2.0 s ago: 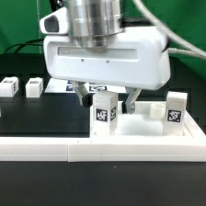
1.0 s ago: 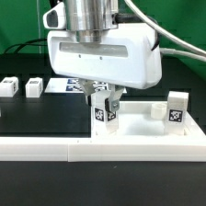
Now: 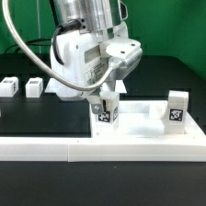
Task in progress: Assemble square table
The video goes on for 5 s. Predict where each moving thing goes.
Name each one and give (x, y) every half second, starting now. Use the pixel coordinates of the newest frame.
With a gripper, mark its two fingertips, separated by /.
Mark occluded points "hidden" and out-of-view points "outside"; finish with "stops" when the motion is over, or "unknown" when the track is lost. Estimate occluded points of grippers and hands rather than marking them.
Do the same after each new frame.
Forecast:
gripper: (107, 104)/(101, 110) (101, 100)/(109, 112) (91, 106)/(124, 113) (98, 109)/(121, 112) (101, 109)/(114, 113) (104, 108)/(108, 114) (110, 109)/(105, 116) (111, 108)/(103, 115) (113, 106)/(99, 118) (118, 91)/(106, 104) (118, 91)/(107, 104)

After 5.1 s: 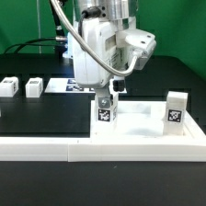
gripper: (118, 91)/(107, 104) (115, 90)/(109, 103) (105, 81)/(120, 89) (96, 83)/(135, 84) (92, 85)/(133, 84) (85, 101)/(123, 101) (75, 122)/(111, 123) (75, 125)/(111, 127) (79, 125)/(107, 126) (91, 126)/(95, 126) (91, 126)/(95, 126)

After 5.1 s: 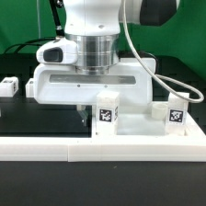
white square tabletop: (141, 125) (124, 121) (111, 118) (105, 117) (96, 115) (89, 117) (81, 116) (72, 117) (89, 116) (110, 116) (110, 120)
white tagged table leg: (108, 116) (102, 114) (112, 111) (123, 107) (128, 102) (128, 95) (121, 92) (114, 91) (132, 90) (152, 90) (146, 91)
white tagged table leg: (177, 116) (163, 109) (153, 99) (143, 93) (127, 89) hidden (79, 83) (71, 84) (83, 84) (99, 84) (92, 87)
gripper: (91, 126)/(95, 126) (72, 127)/(75, 126) (71, 127)/(74, 127) (82, 129)/(84, 128) (95, 129)/(95, 128) (104, 129)/(102, 128) (113, 129)/(110, 127) (108, 128)/(105, 127) (127, 127)/(123, 126) (152, 127)/(148, 125) (150, 127)/(147, 125)

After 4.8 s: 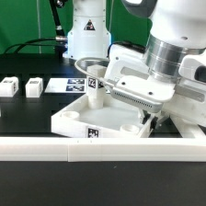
white square tabletop: (108, 118) (113, 122) (122, 123) (123, 123) (129, 117) (124, 123) stops
white tagged table leg: (149, 90) (142, 93) (142, 94) (145, 95) (154, 89) (151, 94) stops
white tagged table leg: (97, 86) (86, 90) (87, 93) (89, 93) (99, 82) (95, 92) stops
gripper: (151, 127)/(148, 125) (157, 124)/(154, 123) (160, 123)/(157, 122) (163, 124)/(159, 123) (169, 121)/(165, 120) (165, 120)/(155, 117) (167, 120)/(136, 109) (163, 85)/(130, 70) (101, 58)/(64, 41) (98, 62)/(67, 40) (44, 58)/(34, 33)

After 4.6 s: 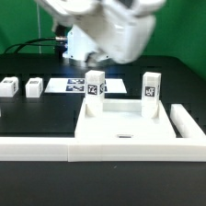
white tagged table leg: (34, 87) (34, 87) (34, 87) (34, 87) (34, 87) (34, 87) (34, 87) (34, 87) (37, 87) (40, 87) (44, 85)
gripper: (92, 61)/(63, 38) (47, 62)/(40, 37) (40, 63)/(46, 42) (11, 63)/(36, 53) (11, 64)/(41, 62) (21, 72)/(50, 75) (20, 76)/(48, 77) (24, 82)/(52, 81) (27, 86)/(54, 85) (32, 86)/(51, 86) (36, 86)/(48, 86)

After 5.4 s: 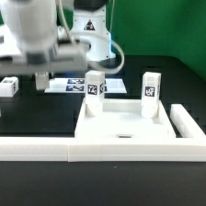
white tagged table leg: (42, 79) (50, 60) (57, 42) (64, 34) (122, 30) (144, 28) (149, 56) (148, 77) (156, 89) (155, 100) (162, 91)
gripper: (34, 78)/(47, 77) (34, 64)/(47, 63) (48, 34)/(64, 33) (55, 21)/(72, 21) (109, 12)/(127, 10) (143, 8)/(162, 5) (149, 43)/(167, 42) (139, 57)/(156, 57) (148, 74)/(166, 74) (147, 83)/(164, 83) (153, 74)/(171, 73)

